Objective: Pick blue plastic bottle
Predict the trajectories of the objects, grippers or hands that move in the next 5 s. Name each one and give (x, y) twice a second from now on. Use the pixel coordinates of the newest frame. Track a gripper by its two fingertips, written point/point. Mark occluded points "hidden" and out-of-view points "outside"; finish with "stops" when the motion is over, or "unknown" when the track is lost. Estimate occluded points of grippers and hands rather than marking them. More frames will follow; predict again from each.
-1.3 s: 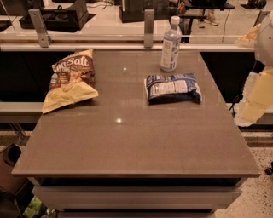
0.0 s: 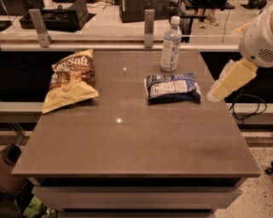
robot gripper: (210, 98)/(232, 33) (198, 83)/(228, 27) (190, 71)/(224, 23) (185, 63)/(222, 23) (183, 59)/(220, 24) (175, 54)/(208, 22) (167, 53)/(198, 22) (160, 53)/(188, 24) (155, 53)/(183, 26) (154, 51)/(176, 28) (154, 48)/(169, 32)

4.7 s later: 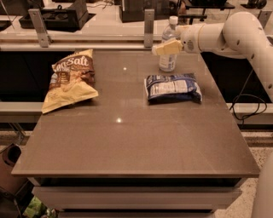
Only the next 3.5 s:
clear plastic water bottle: (170, 46) (164, 47) (162, 47) (161, 46) (163, 42) (160, 34) (155, 26) (151, 20)
robot gripper: (154, 50)/(174, 29) (155, 47)/(166, 34) (155, 46)/(163, 35) (155, 45)/(162, 34) (157, 42)/(164, 31) (154, 35)/(162, 24) (149, 26)/(158, 13) (146, 19)/(154, 6)

